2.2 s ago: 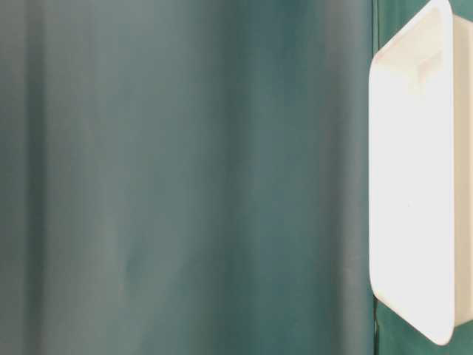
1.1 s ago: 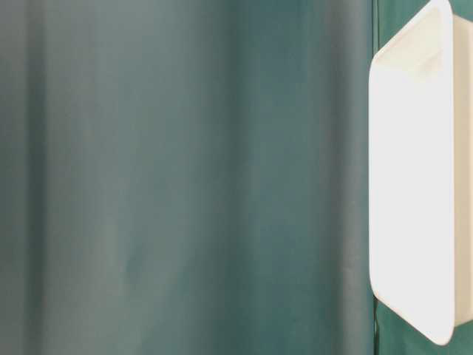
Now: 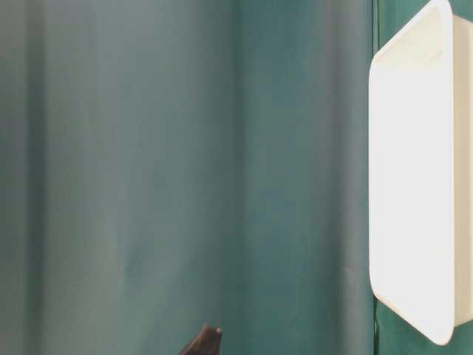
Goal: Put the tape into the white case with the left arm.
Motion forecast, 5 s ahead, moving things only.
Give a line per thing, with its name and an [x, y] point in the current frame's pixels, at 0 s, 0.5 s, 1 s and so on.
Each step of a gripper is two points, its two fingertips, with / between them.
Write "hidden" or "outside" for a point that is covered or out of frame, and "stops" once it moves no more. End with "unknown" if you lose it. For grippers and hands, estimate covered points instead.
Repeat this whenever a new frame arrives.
robot's left gripper: [206, 331]/outside [212, 313]/outside [214, 307]/[202, 353] [272, 281]/[279, 321] [288, 272]/[299, 308] [343, 229]/[371, 251] [434, 185]/outside outside outside outside outside

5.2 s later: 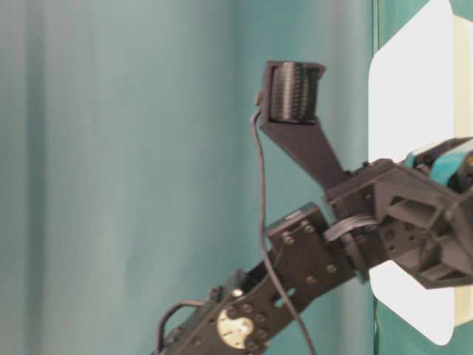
white tape roll: hidden [445, 131] [406, 107] [394, 87] [405, 89] [419, 87] [433, 85] [441, 84] stops
robot's left gripper: outside [434, 128]/[450, 127] [399, 100]/[413, 99] [396, 76]/[409, 73] [396, 80]/[422, 74] [382, 81]/[428, 72] [330, 123]/[373, 131] [279, 208]/[309, 240] [256, 299]/[282, 353] [261, 311]/outside outside

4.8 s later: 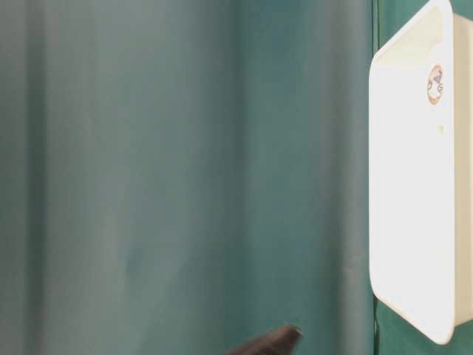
red tape roll: hidden hidden hidden hidden hidden hidden hidden hidden [449, 328] [419, 254] [409, 192]
robot's left gripper: [281, 327]/outside outside outside outside outside outside outside outside [418, 343]/outside [368, 235]/[378, 239] [374, 179]/[384, 180]

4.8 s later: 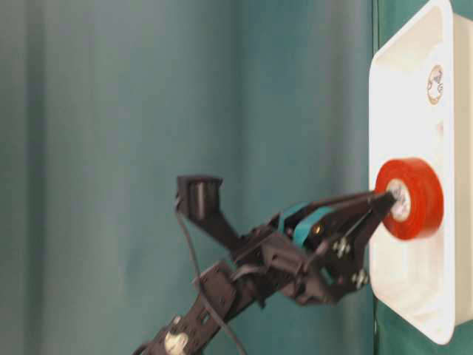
red tape roll: [409, 198] [409, 182] [432, 182] [438, 183] stops
robot's left gripper: [374, 194]/[384, 196] [375, 177]/[385, 177] [377, 179]/[394, 180] [349, 189]/[387, 190] [336, 212]/[374, 220] [284, 284]/[310, 317] outside outside outside outside [402, 317]/outside

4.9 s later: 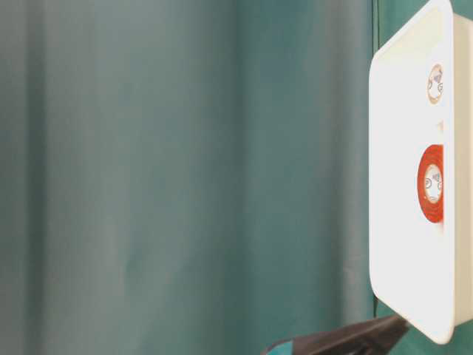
yellow tape roll: hidden hidden hidden hidden hidden hidden [471, 275] [459, 278] [440, 282] [411, 281] [409, 275]
robot's left gripper: [385, 323]/outside outside outside outside outside outside outside outside [454, 293]/outside [411, 281]/[426, 289] [414, 273]/[428, 279]

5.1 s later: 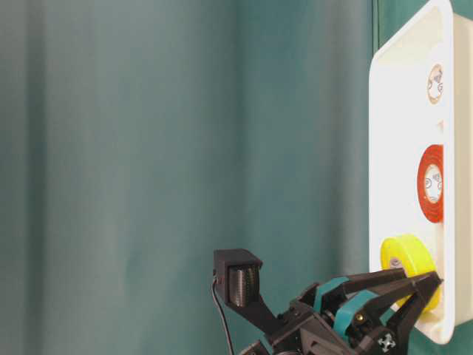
yellow tape roll: [410, 274] [437, 255] [438, 255] [438, 255] [438, 255] [438, 255] [438, 255] hidden hidden [438, 255] [438, 255]
robot's left gripper: [414, 273]/[428, 278] [399, 266]/[448, 284] [388, 259]/[439, 283] [382, 262]/[437, 299] [381, 307]/outside [381, 338]/outside [388, 300]/outside [401, 180]/[469, 216] [433, 59]/outside outside outside

